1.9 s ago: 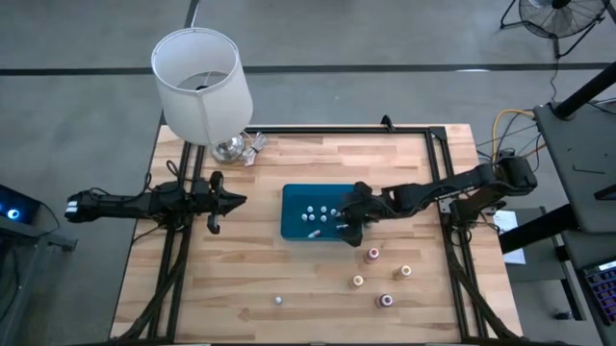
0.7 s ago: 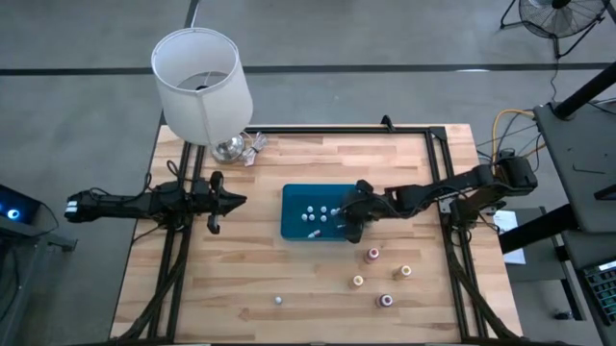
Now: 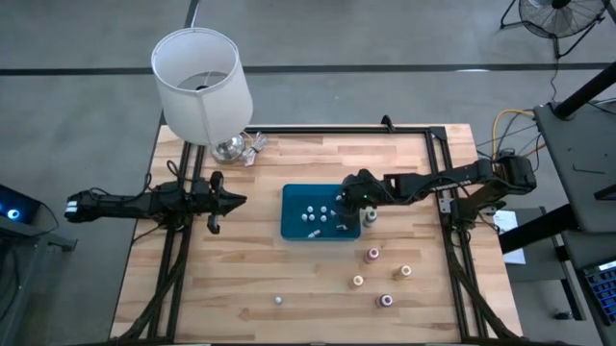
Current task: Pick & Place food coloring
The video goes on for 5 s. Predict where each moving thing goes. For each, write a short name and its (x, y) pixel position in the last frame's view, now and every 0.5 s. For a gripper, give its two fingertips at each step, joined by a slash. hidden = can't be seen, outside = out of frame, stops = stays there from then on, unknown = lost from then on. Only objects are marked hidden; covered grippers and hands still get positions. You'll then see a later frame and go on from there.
robot's right gripper: (337, 200)/(338, 198) (333, 203)/(333, 202) (331, 203)/(332, 201) (332, 203)/(333, 201) (332, 203)/(333, 201) (331, 205)/(334, 200) (331, 205)/(334, 199) (331, 202)/(334, 196) (330, 220)/(332, 212) (312, 260)/(310, 249) (299, 296)/(292, 279)

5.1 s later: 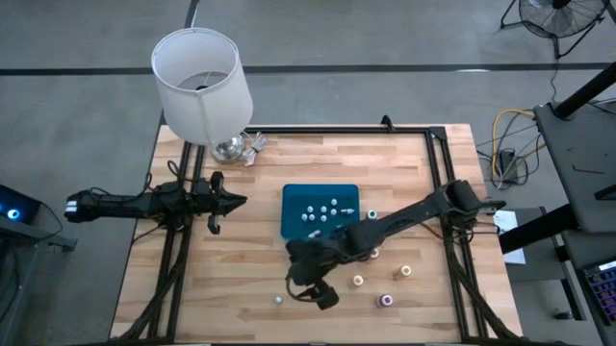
robot's right gripper: (296, 298)/(288, 281) (285, 309)/(275, 293) (291, 306)/(282, 289) (302, 303)/(293, 285) (296, 306)/(287, 290) (287, 311)/(278, 296) (281, 311)/(273, 297) (282, 308)/(274, 295) (281, 307)/(275, 296) (277, 304)/(275, 300) (273, 302)/(272, 299)

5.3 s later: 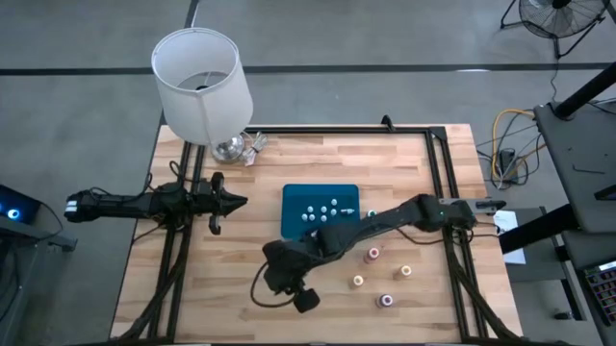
robot's right gripper: (275, 293)/(274, 290) (288, 265)/(287, 262) (300, 244)/(298, 241) (311, 236)/(310, 234) (318, 220)/(318, 217) (317, 199)/(317, 197) stops

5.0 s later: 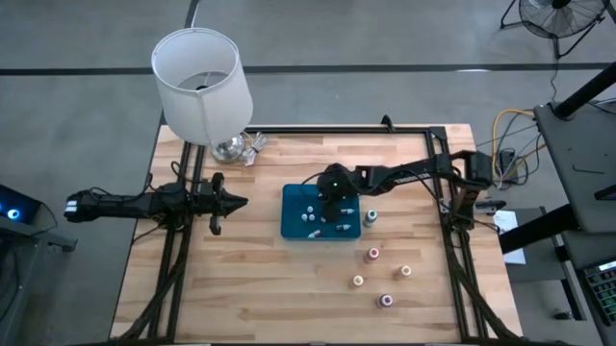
robot's right gripper: (318, 197)/(319, 195) (317, 198)/(317, 196) (318, 198)/(319, 196) (318, 198)/(318, 196) (317, 198)/(317, 195) (317, 199)/(318, 196) (318, 199)/(319, 196) (318, 200)/(319, 195) (316, 200)/(318, 194) (313, 195)/(314, 189) (315, 222)/(315, 217)

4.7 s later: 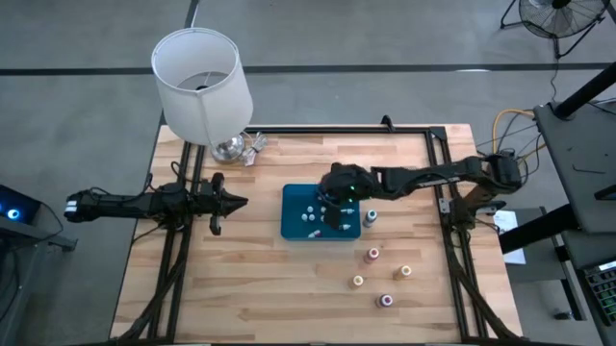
robot's right gripper: (312, 201)/(313, 195) (320, 237)/(320, 233) (351, 243)/(351, 235) (373, 223)/(373, 210) (386, 218)/(385, 205) (383, 217)/(380, 204) (381, 210)/(379, 198) (382, 212)/(379, 200) (378, 215)/(375, 204) (375, 218)/(371, 207) (373, 220)/(369, 209)

